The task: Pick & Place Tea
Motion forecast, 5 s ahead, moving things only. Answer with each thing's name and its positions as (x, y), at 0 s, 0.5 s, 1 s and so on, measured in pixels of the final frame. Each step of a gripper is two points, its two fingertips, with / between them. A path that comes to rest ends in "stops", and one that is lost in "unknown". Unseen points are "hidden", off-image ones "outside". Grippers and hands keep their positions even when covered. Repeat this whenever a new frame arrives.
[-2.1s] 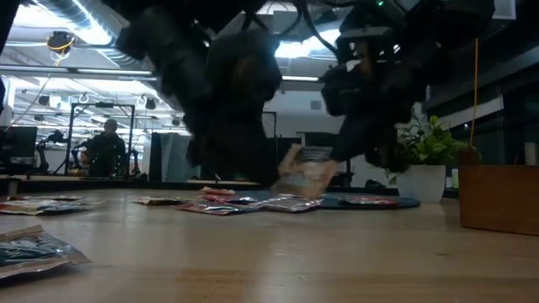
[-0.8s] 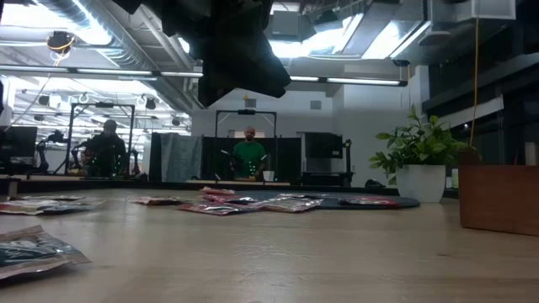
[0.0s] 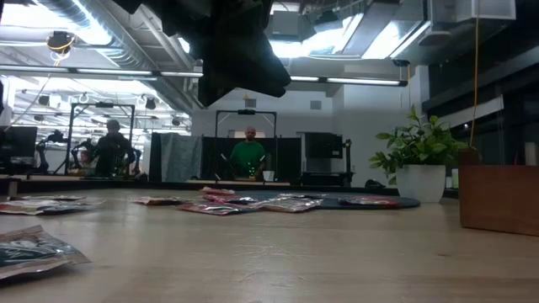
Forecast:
robot's left gripper: (283, 93)/(287, 84) (283, 93)/(288, 84) (283, 93)/(288, 84) (283, 93)/(288, 84) (283, 93)/(288, 84) (283, 93)/(287, 84) (283, 93)/(287, 84) (283, 93)/(287, 84) (284, 93)/(288, 84) (256, 114)/(259, 106) (265, 142)/(267, 140)
robot's right gripper: outside outside outside outside outside outside outside outside outside outside (384, 94)/(391, 115)

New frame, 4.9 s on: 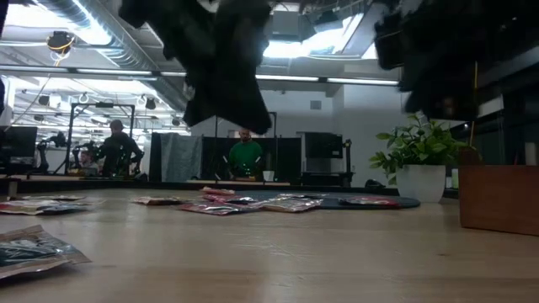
shiny tan tea packet: (287, 204) (287, 204) (292, 201) (291, 199) (292, 198) (294, 197) (293, 149) hidden hidden hidden hidden
robot's left gripper: (264, 136)/(267, 132) (262, 187)/(262, 187) (262, 208)/(262, 208) (260, 210)/(260, 210) (265, 209)/(265, 209) (259, 190)/(259, 190) (232, 112)/(233, 112) (226, 73)/(226, 72) (229, 71)/(229, 70) (233, 67)/(233, 67) (232, 67)/(233, 66)
robot's right gripper: (399, 93)/(405, 113) (339, 114)/(348, 132) (321, 157)/(330, 172) (314, 182)/(325, 196) (315, 186)/(317, 189) (317, 186)/(318, 187) (310, 128)/(310, 128) outside outside outside outside

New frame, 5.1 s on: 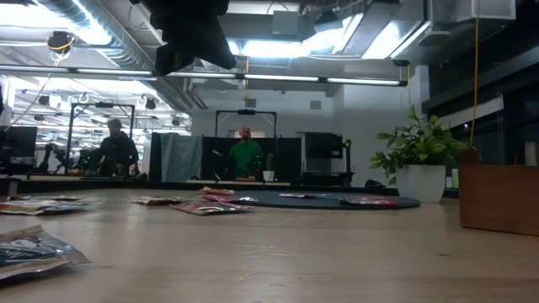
green and tan tea packet: (25, 252) (25, 252) (25, 252) (25, 252) (30, 251) (51, 246) (73, 241) (125, 232) (200, 221) (215, 218) (228, 217)
robot's left gripper: (232, 67)/(232, 66) (232, 67)/(232, 66) (232, 66)/(232, 65) (195, 33)/(195, 32) outside outside outside (113, 260)/(113, 260) (164, 247)/(164, 247) (174, 245)/(174, 245) (192, 238)/(192, 238)
robot's right gripper: outside outside outside outside outside (407, 18)/(414, 56) (355, 11)/(365, 51) (329, 32)/(341, 66) (313, 99)/(327, 125) (286, 178)/(302, 200) (268, 192)/(284, 213)

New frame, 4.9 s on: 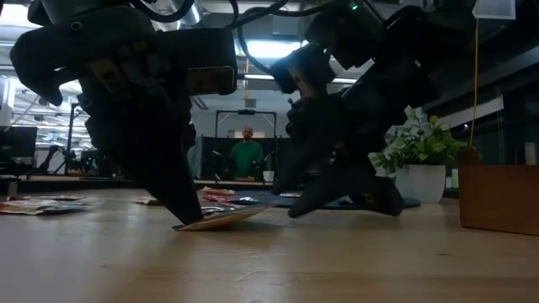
green and tan tea packet: (227, 217) (235, 215) (249, 205) (266, 188) (284, 171) (440, 19) hidden hidden hidden hidden hidden
robot's left gripper: (187, 241)/(187, 241) (202, 233)/(202, 233) (202, 232)/(202, 233) (185, 206)/(185, 206) (168, 144)/(168, 144) (200, 130)/(200, 129) (225, 126)/(226, 125) (229, 128)/(230, 127) stops
robot's right gripper: (274, 196)/(290, 217) (268, 191)/(281, 208) (276, 199)/(277, 201) (278, 198)/(278, 198) (301, 138)/(301, 138) outside/(428, 0) outside outside outside outside outside

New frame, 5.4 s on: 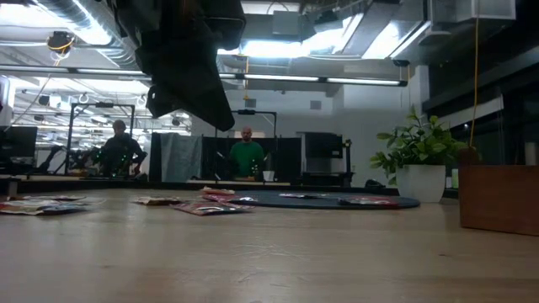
red tea packet: (211, 208) (211, 208) (211, 208) (210, 206) (209, 205) (217, 205) (220, 205) (223, 205) (227, 205) stops
robot's left gripper: (230, 128)/(230, 128) (230, 128)/(230, 128) (228, 139)/(228, 139) (202, 164)/(202, 164) (176, 207)/(176, 207) (181, 208)/(181, 208) (175, 209)/(175, 209) (184, 206)/(184, 206) (187, 212)/(187, 212) stops
robot's right gripper: outside outside outside (406, 20)/(412, 45) (360, 25)/(368, 48) (293, 72)/(306, 94) (270, 154)/(286, 174) (266, 197)/(282, 213) (262, 198)/(277, 214) (256, 193)/(270, 209) (262, 199)/(264, 202)

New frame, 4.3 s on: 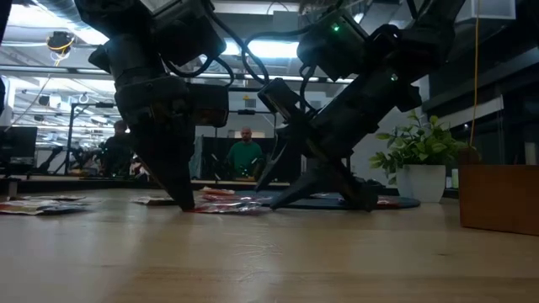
red tea packet: (229, 205) (229, 205) (228, 205) (246, 147) (290, 41) (312, 8) hidden hidden hidden hidden hidden
robot's left gripper: (188, 212)/(188, 212) (189, 213)/(189, 213) (185, 209)/(185, 209) (158, 181)/(158, 181) (155, 176)/(154, 176) stops
robot's right gripper: (256, 193)/(271, 209) (258, 195)/(268, 206) (263, 199)/(263, 200) (254, 149)/(255, 149) (291, 11)/(291, 12) outside outside outside outside outside outside

